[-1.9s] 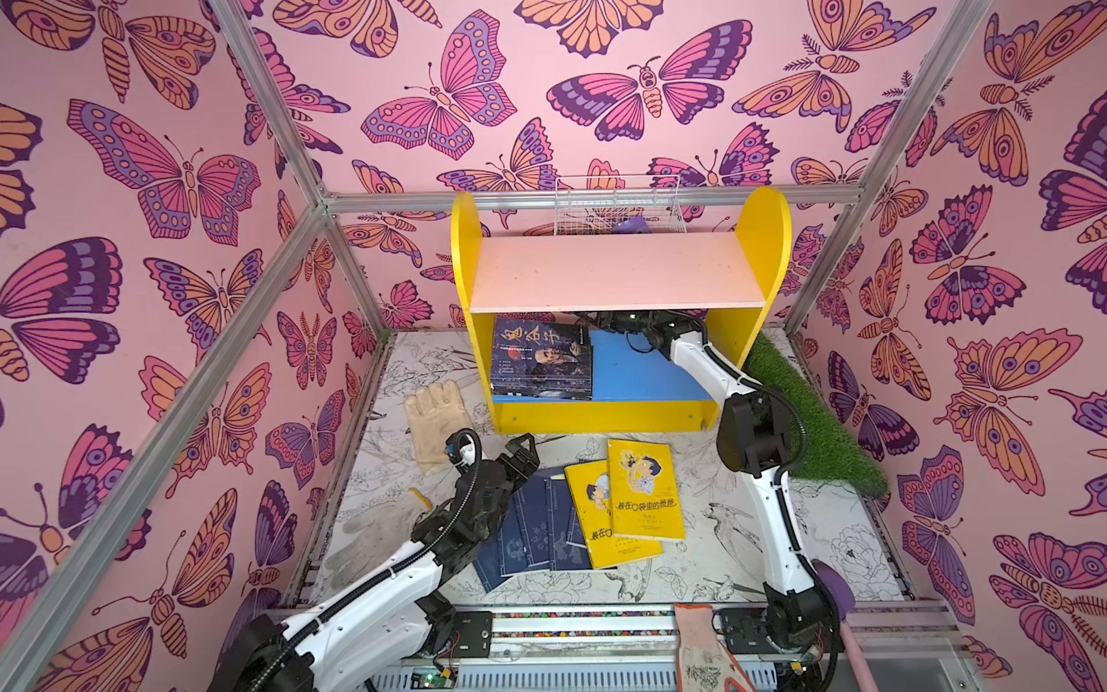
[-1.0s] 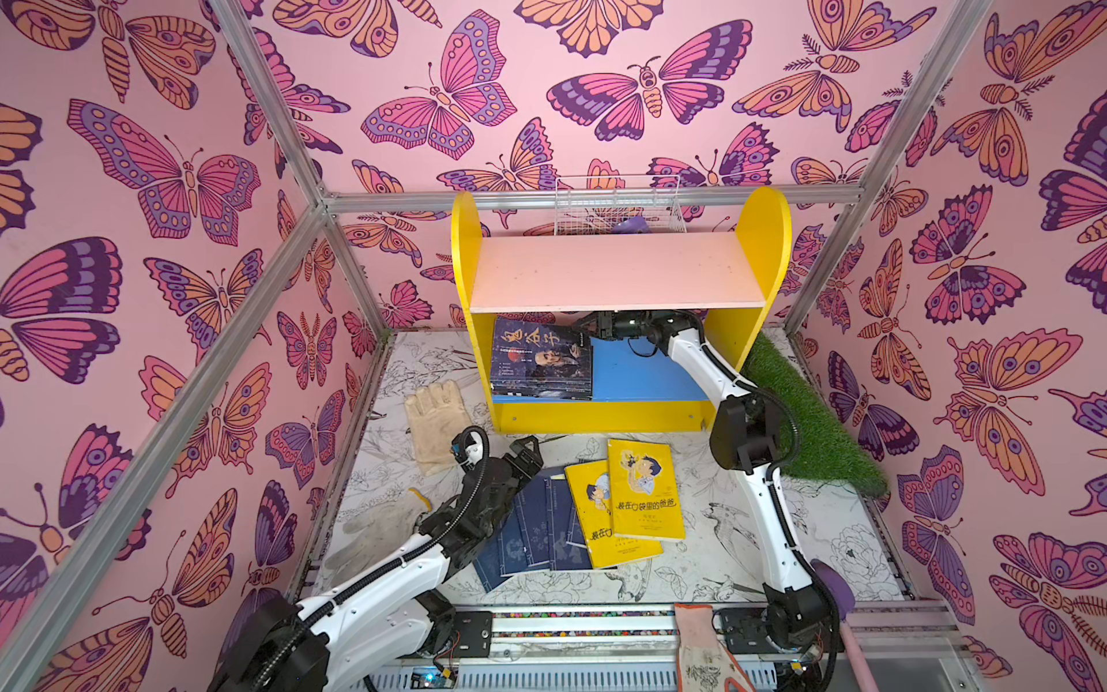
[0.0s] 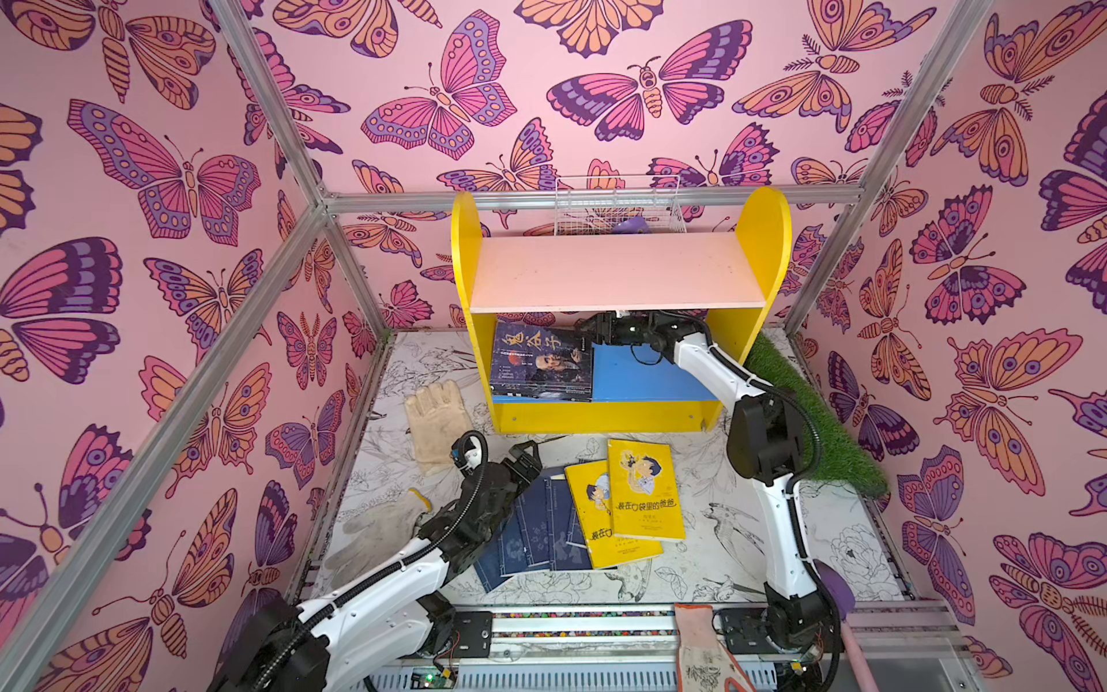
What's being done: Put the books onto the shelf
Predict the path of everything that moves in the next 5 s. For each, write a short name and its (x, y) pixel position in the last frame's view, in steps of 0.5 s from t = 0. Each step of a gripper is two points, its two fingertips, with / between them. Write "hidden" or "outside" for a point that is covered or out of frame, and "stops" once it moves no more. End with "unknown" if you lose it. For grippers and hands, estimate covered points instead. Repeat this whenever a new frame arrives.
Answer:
yellow cartoon book: (645, 488) (645, 488) (645, 488) (645, 488) (648, 488) (653, 487) (635, 453) (612, 402) (598, 377) (588, 370) (585, 358)
robot's left gripper: (510, 466)/(534, 443) (510, 466)/(535, 443) (554, 449)/(591, 445) (590, 475)/(626, 488) (617, 475)/(645, 488) (640, 486)/(643, 488) (623, 479)/(626, 482) (610, 409)/(613, 409) (592, 392)/(595, 391) (590, 384)/(592, 383) (550, 401)/(569, 394)
robot's right gripper: (572, 327)/(585, 328) (609, 340)/(626, 343) (645, 426)/(666, 428) (661, 486)/(683, 488) (653, 488)/(672, 489) (658, 490)/(678, 490) (672, 453)/(698, 455) (644, 446)/(660, 443) (620, 433)/(627, 433) (611, 406)/(611, 409) (608, 387)/(608, 388)

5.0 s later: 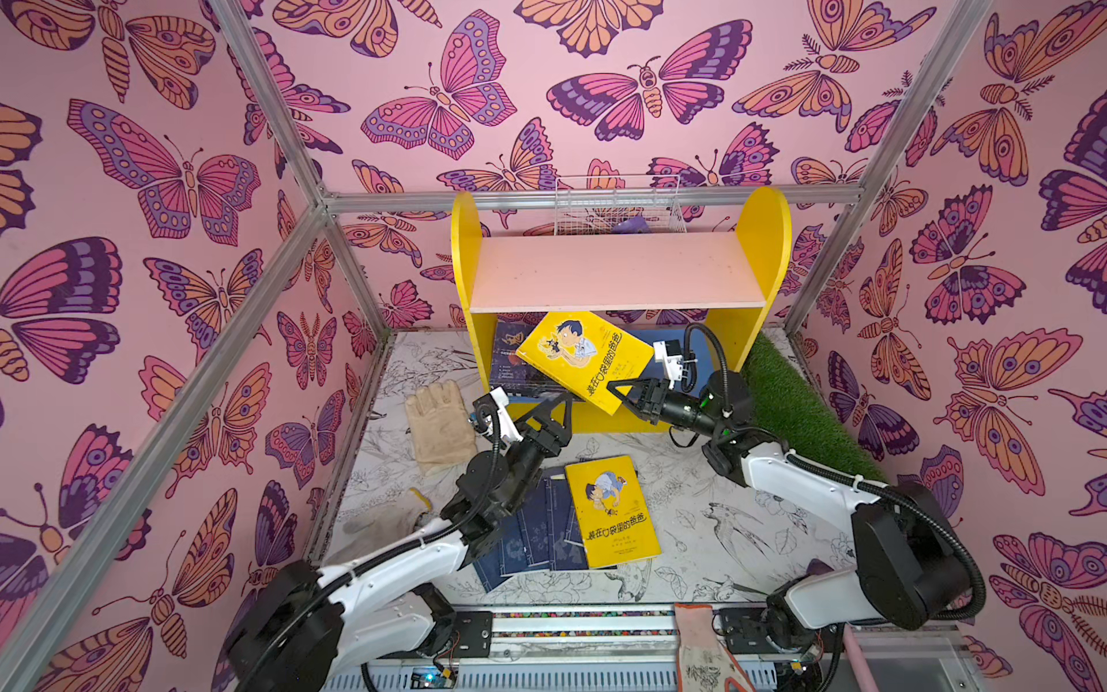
yellow cartoon book: (585, 358) (555, 346) (547, 348) (544, 353) (543, 355) (544, 356) (539, 355) stops
robot's left gripper: (550, 401)/(569, 394) (473, 448)/(491, 425) (475, 464)/(496, 441) (482, 465)/(503, 442) (488, 463)/(508, 440) (489, 462)/(508, 439) (489, 462)/(508, 439) (528, 433)/(547, 416) (548, 400)/(563, 387) stops
robot's right gripper: (608, 387)/(608, 388) (584, 364)/(586, 365) (572, 363)/(574, 365) (573, 369)/(574, 371) (568, 358)/(577, 366) (568, 364)/(584, 370) (564, 362)/(580, 368) (551, 364)/(570, 367) (550, 363)/(570, 365) (560, 367)/(583, 368) (590, 373)/(610, 374)

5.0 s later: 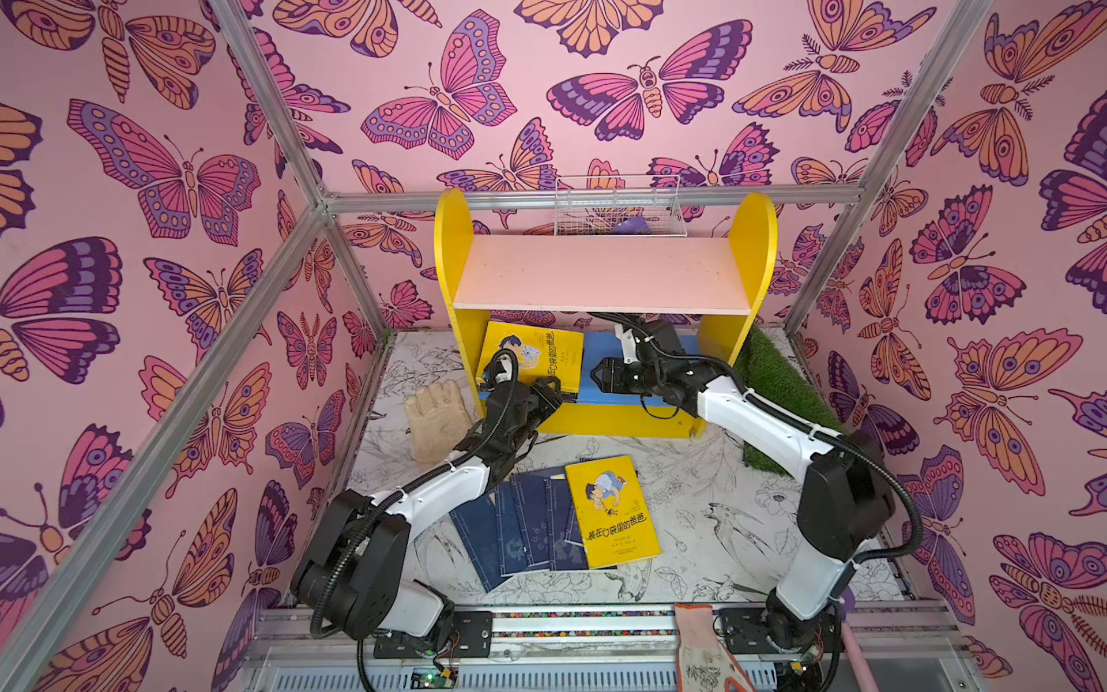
robot's left gripper: (544, 392)/(559, 379) (505, 403)/(520, 388) (471, 451)/(484, 431) (469, 452)/(482, 432) (472, 457)/(485, 436) (484, 421)/(493, 403) (495, 391)/(504, 375) (496, 383)/(506, 368) (488, 388)/(500, 371) (480, 444)/(499, 427) (549, 492)/(579, 492)
robot's right gripper: (590, 373)/(610, 374) (585, 377)/(601, 377) (568, 397)/(585, 393) (560, 392)/(578, 386) (558, 390)/(575, 385) (558, 391)/(575, 386) (557, 391)/(575, 386) (557, 391)/(574, 386) (556, 391)/(576, 386) (596, 394)/(623, 386) (633, 502)/(657, 491)

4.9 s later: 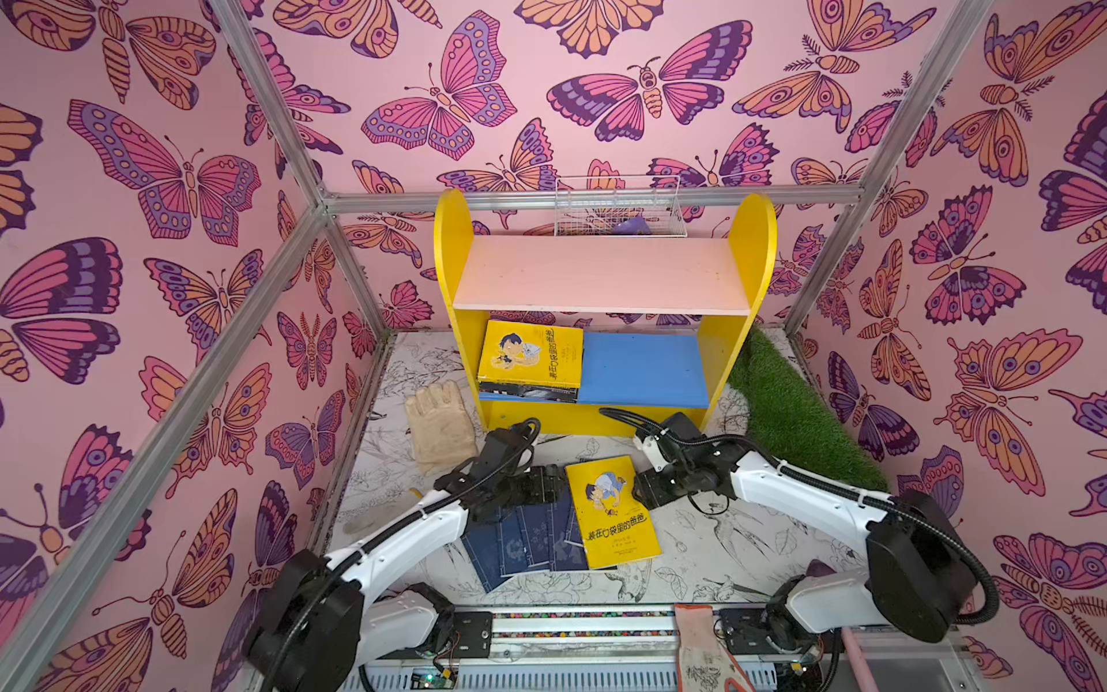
yellow cartoon book: (612, 510) (612, 510) (612, 510) (614, 509) (619, 507) (619, 505) (591, 411) (545, 361) (524, 351) (526, 355) (527, 362)
robot's left gripper: (537, 485)/(568, 482) (564, 494)/(593, 497) (575, 491)/(589, 493) (581, 486)/(591, 488) (591, 484)/(607, 489) (604, 481)/(609, 483) (565, 408)/(567, 407) (513, 368)/(514, 366) (503, 372)/(503, 369) (493, 363)/(497, 340) (479, 385)/(487, 345)
robot's right gripper: (633, 495)/(657, 484) (618, 515)/(638, 506) (616, 514)/(636, 505) (618, 514)/(638, 505) (619, 514)/(639, 505) (627, 509)/(648, 499) (643, 463)/(667, 455) (641, 465)/(665, 457) (639, 467)/(662, 458) (638, 471)/(661, 462) (617, 456)/(639, 445)

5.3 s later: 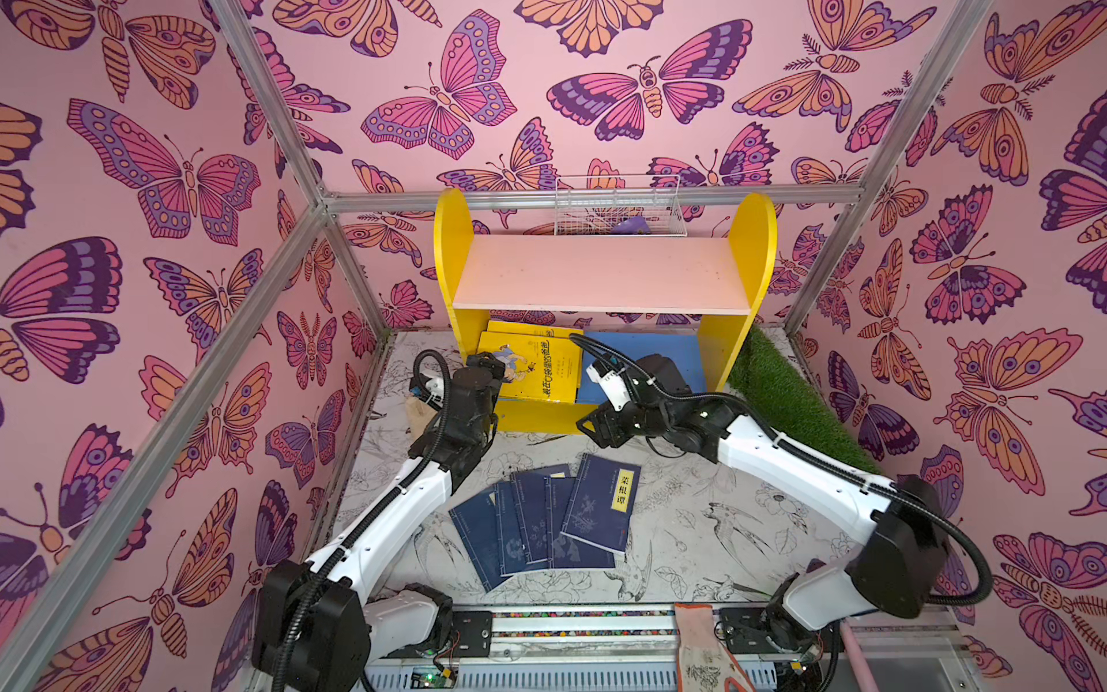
robot's left gripper: (478, 394)/(489, 354) (478, 394)/(489, 354) (483, 392)/(497, 354) (479, 381)/(500, 345) (473, 412)/(490, 396) (495, 404)/(495, 403) (498, 392)/(499, 392) (496, 387)/(497, 386) (481, 390)/(482, 389) (430, 442)/(431, 441) (441, 447)/(441, 446)
robot's right gripper: (577, 425)/(599, 412) (567, 411)/(589, 395) (557, 396)/(580, 380) (556, 393)/(578, 377) (555, 393)/(578, 378) (556, 393)/(578, 377) (555, 391)/(578, 376) (552, 386)/(575, 372) (562, 393)/(584, 376) (527, 395)/(541, 366) (519, 381)/(532, 352)

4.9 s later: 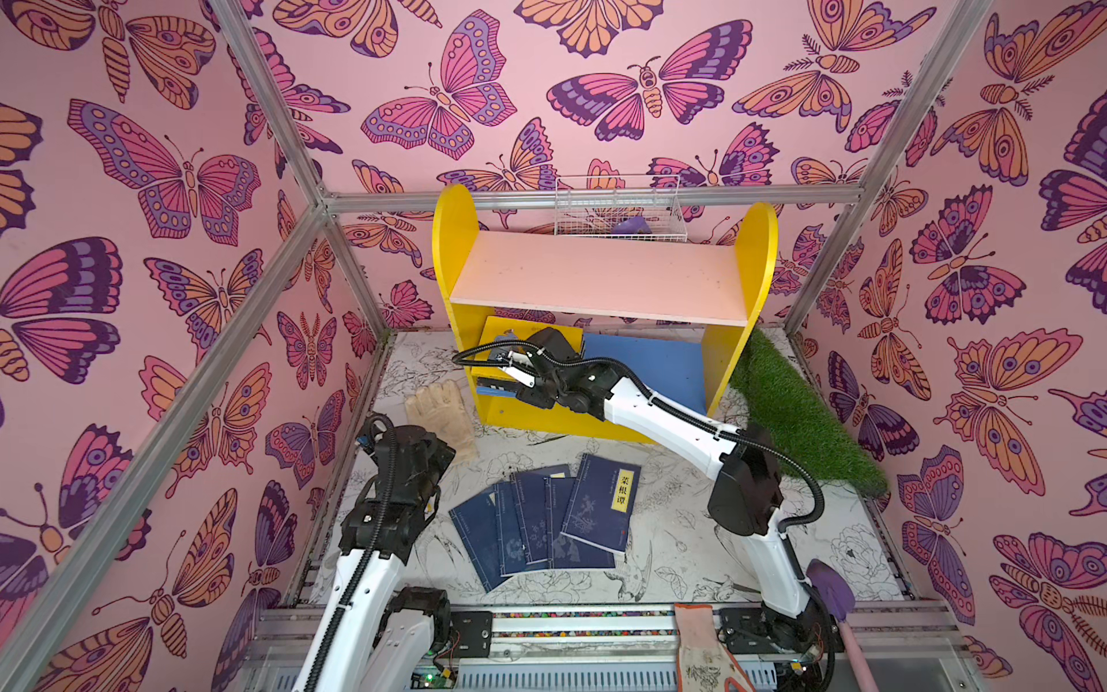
robot's left gripper: (436, 444)/(437, 443) (444, 447)/(444, 446) (447, 447)/(448, 445) (449, 446)/(450, 445) (452, 447)/(452, 446) (453, 448)/(454, 447) (453, 447)/(454, 446) (483, 459)/(487, 455) (511, 471)/(524, 464) (523, 473)/(541, 465) (530, 474)/(554, 467)
robot's right gripper: (520, 385)/(533, 356) (514, 379)/(527, 350) (518, 379)/(532, 351) (523, 373)/(539, 346) (533, 389)/(548, 362) (531, 378)/(547, 352) (530, 377)/(546, 351) (585, 422)/(609, 400) (659, 449)/(686, 445) (667, 425)/(693, 426) (670, 411)/(696, 413)

